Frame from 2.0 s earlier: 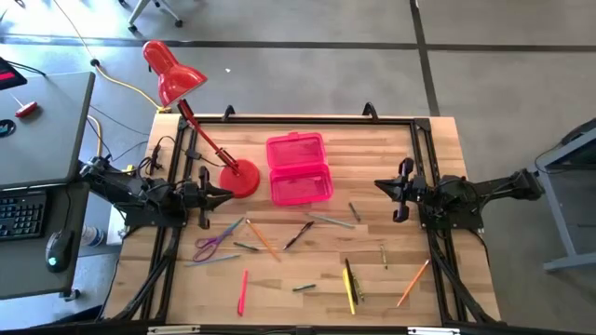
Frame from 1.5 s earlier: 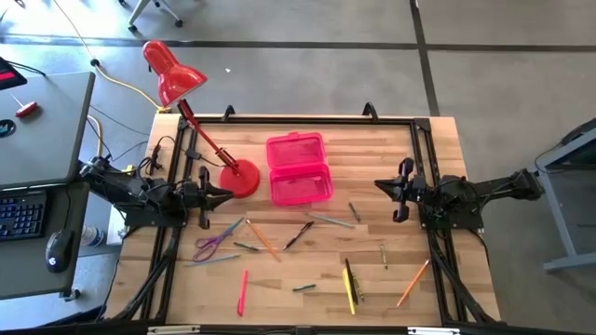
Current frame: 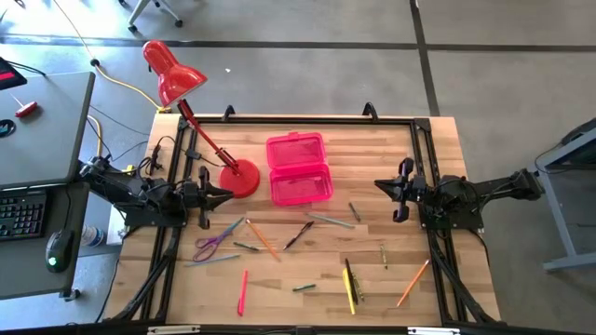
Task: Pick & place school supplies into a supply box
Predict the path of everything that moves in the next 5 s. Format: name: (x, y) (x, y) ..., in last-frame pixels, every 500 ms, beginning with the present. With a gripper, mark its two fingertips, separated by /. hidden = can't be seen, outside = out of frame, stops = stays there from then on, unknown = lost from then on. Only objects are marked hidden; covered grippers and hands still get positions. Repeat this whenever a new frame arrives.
robot's left gripper: (233, 193)/(233, 197) (233, 193)/(233, 197) (233, 193)/(233, 197) (230, 183)/(231, 186) (241, 183)/(243, 186) (245, 191)/(246, 195) (245, 188)/(245, 192) (241, 181)/(242, 184) (238, 173)/(239, 177) (239, 176)/(241, 179) (247, 186)/(248, 190)
robot's right gripper: (374, 183)/(374, 183) (374, 183)/(374, 183) (374, 183)/(374, 183) (374, 183)/(374, 183) (381, 166)/(381, 166) (386, 161)/(386, 161) (378, 169)/(379, 167) (365, 175)/(369, 168) (350, 187)/(354, 180) (341, 201)/(345, 193) (345, 209)/(349, 201)

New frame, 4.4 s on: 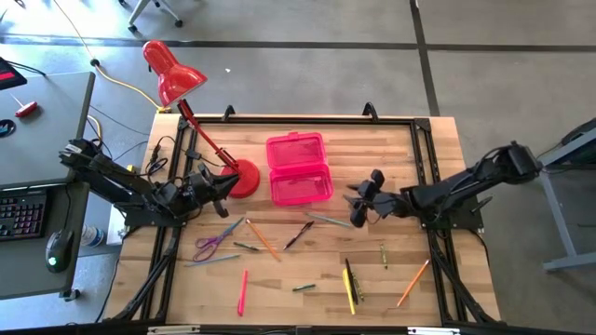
robot's left gripper: (239, 175)/(240, 178) (243, 182)/(245, 185) (222, 219)/(224, 221) (207, 240)/(210, 243) (210, 249)/(213, 252) (212, 250)/(215, 253) (212, 250)/(215, 252) (212, 248)/(215, 251) (217, 250)/(219, 253) (214, 252)/(216, 255) (211, 251)/(212, 255)
robot's right gripper: (342, 196)/(346, 189) (344, 209)/(348, 202) (347, 203)/(351, 196) stops

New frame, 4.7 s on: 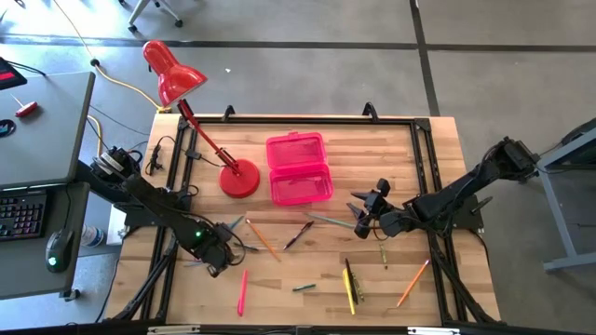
purple-handled scissors: (216, 240) (216, 240) (216, 240) (219, 239) (231, 235) (270, 200) (294, 180) (299, 180) (299, 184) (295, 185) (291, 187)
orange pencil: (264, 240) (264, 240) (264, 240) (271, 247) (309, 284) stops
teal crayon: (304, 288) (304, 288) (304, 288) (310, 295) (342, 330) (347, 329) stops
robot's left gripper: (209, 251)/(211, 254) (212, 251)/(214, 255) (211, 248)/(215, 257) (212, 249)/(215, 252) (219, 245)/(219, 245) (257, 208)/(257, 208) (283, 186)/(283, 186) (289, 189)/(289, 190) (288, 194)/(288, 195) (285, 192)/(285, 193) (278, 195)/(278, 196)

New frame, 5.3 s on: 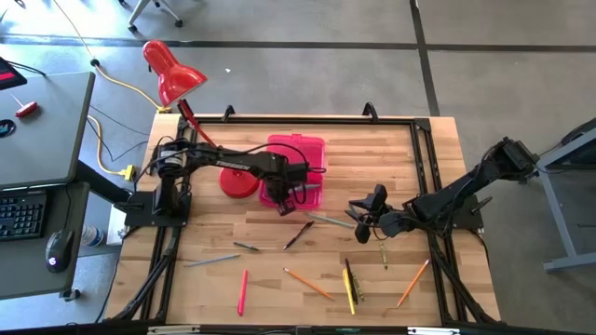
teal crayon: (347, 329) (347, 329) (347, 329) (347, 329) (347, 329) (347, 329) (346, 326) (344, 316) (341, 307) (341, 290) (338, 257)
yellow pen: (349, 291) (349, 291) (349, 291) (349, 291) (349, 291) (349, 291) (348, 286) (345, 273) (342, 261) (340, 253) (340, 253)
robot's left gripper: (279, 197)/(281, 200) (289, 188)/(292, 194) (295, 178)/(297, 184) (289, 170)/(291, 176) (286, 171)/(288, 177) (287, 170)/(289, 176) (287, 168)/(288, 174) (287, 168)/(288, 174) (287, 168)/(288, 174) (283, 167)/(285, 174) (281, 142)/(282, 150)
robot's right gripper: (345, 211)/(349, 204) (343, 219)/(346, 211) (335, 250)/(335, 241) (333, 292)/(331, 281) (342, 331)/(338, 320) outside/(344, 327) (349, 333)/(346, 325) (343, 321)/(343, 320) (340, 298)/(340, 297) (340, 296)/(340, 295) (329, 239)/(329, 238)

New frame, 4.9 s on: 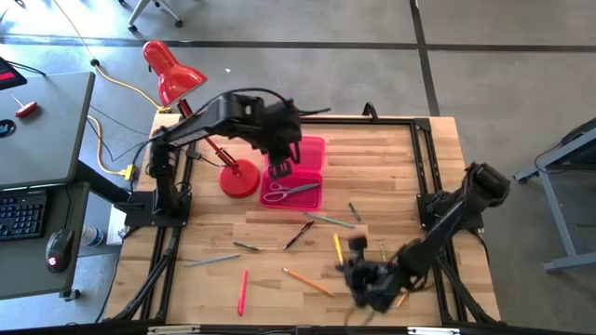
teal crayon: (345, 267) (314, 218) (295, 193) (296, 197) (301, 202) stops
gray crayon: (355, 212) (355, 212) (355, 212) (355, 212) (355, 212) hidden hidden (346, 203) (314, 193) (296, 193) (299, 197)
robot's left gripper: (286, 149)/(287, 156) (269, 137)/(271, 145) (249, 162)/(249, 165) (259, 198)/(259, 200) (271, 204)/(271, 205) (271, 203)/(272, 205) (272, 201)/(272, 203) (272, 201)/(272, 203) (273, 199)/(273, 200) (266, 201)/(267, 203) (267, 200)/(267, 202)
robot's right gripper: (334, 263)/(334, 262) (306, 197)/(306, 196) (301, 197)/(301, 197) (303, 196)/(303, 194) (307, 190)/(308, 185) (340, 207)/(343, 203) (350, 212)/(353, 209) (352, 207)/(353, 207) (320, 183)/(320, 183) (300, 195)/(300, 194) (299, 195)/(300, 193)

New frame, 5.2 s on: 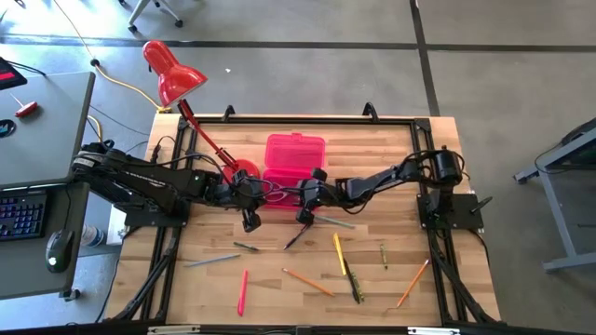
yellow pen: (340, 253) (340, 253) (338, 251) (336, 248) (336, 248) (336, 248) (337, 262) (338, 273) stops
light teal pencil: (330, 220) (330, 220) (330, 220) (330, 220) (330, 220) (330, 220) (321, 237) (313, 250) stops
dark red pen: (298, 235) (298, 235) (298, 235) (298, 235) (298, 235) (298, 235) (299, 242) (298, 254) stops
robot's right gripper: (294, 198)/(296, 193) (304, 220)/(305, 214) (331, 231)/(332, 225) (328, 224)/(330, 218) (336, 221)/(337, 215) (334, 221)/(335, 215) (326, 229)/(326, 228) (311, 235)/(311, 234) (315, 250)/(315, 245) (317, 257)/(317, 250) (316, 246)/(316, 245)

